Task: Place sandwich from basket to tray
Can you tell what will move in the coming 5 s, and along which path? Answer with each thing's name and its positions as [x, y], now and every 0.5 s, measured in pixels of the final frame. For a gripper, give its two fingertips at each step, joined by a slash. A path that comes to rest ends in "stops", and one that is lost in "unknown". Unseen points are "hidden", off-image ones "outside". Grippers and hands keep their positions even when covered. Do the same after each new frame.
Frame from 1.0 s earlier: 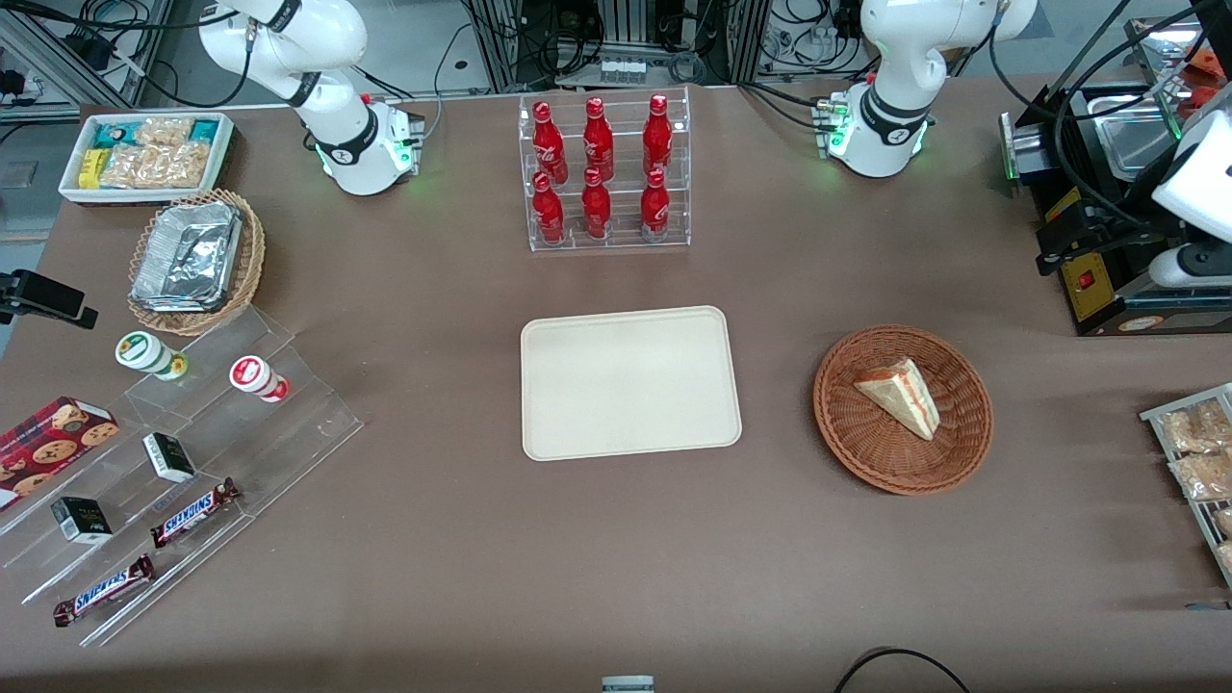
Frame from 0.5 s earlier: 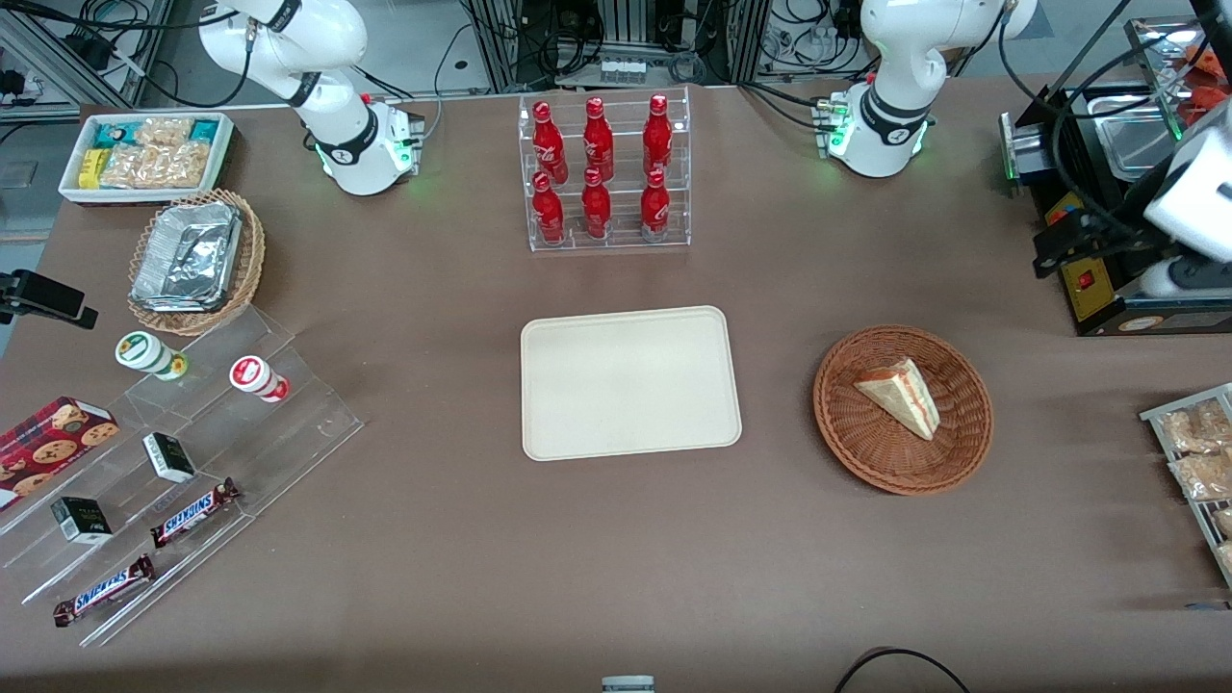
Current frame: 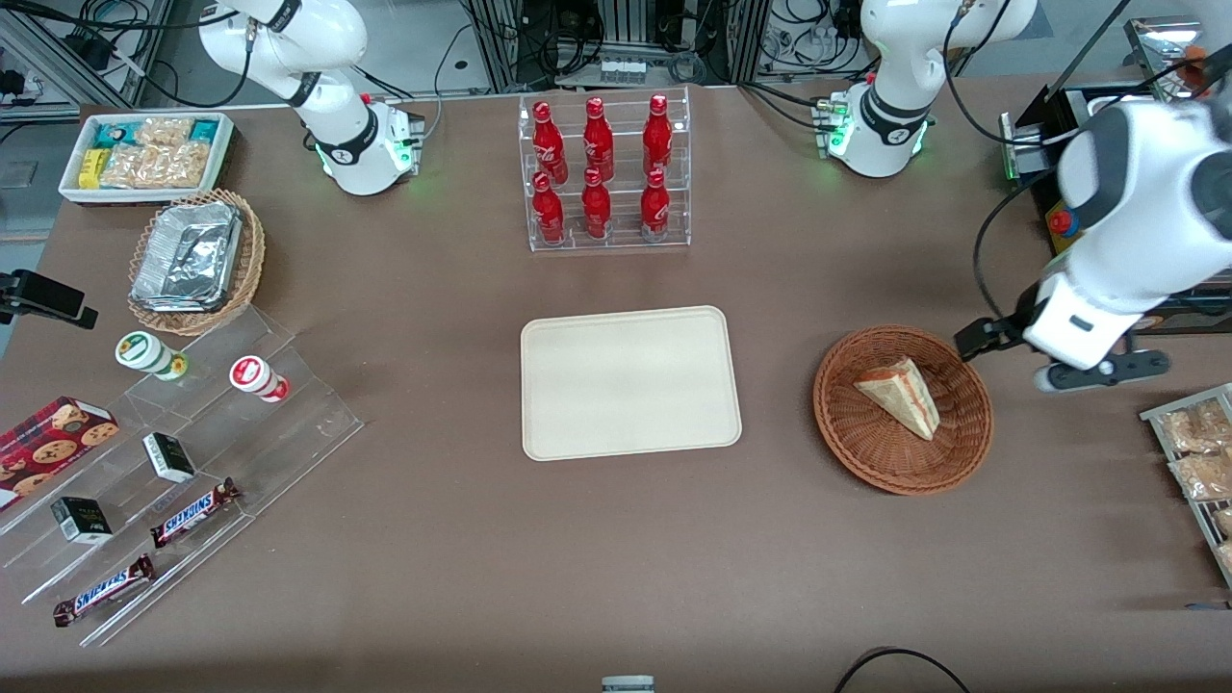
triangular sandwich: [899, 395] [899, 395] [899, 395] [899, 395] [913, 395] [869, 377] [736, 391] [637, 383] [626, 383] stops
gripper: [963, 357]/[1027, 346] [915, 374]/[961, 350] [882, 388]/[921, 360] [885, 396]/[916, 366] [904, 386]/[916, 376] [868, 348]/[878, 342] [711, 364]/[720, 361] [626, 362]/[635, 360] [616, 364]/[626, 363] [613, 358]/[660, 349] [768, 338]/[834, 308]

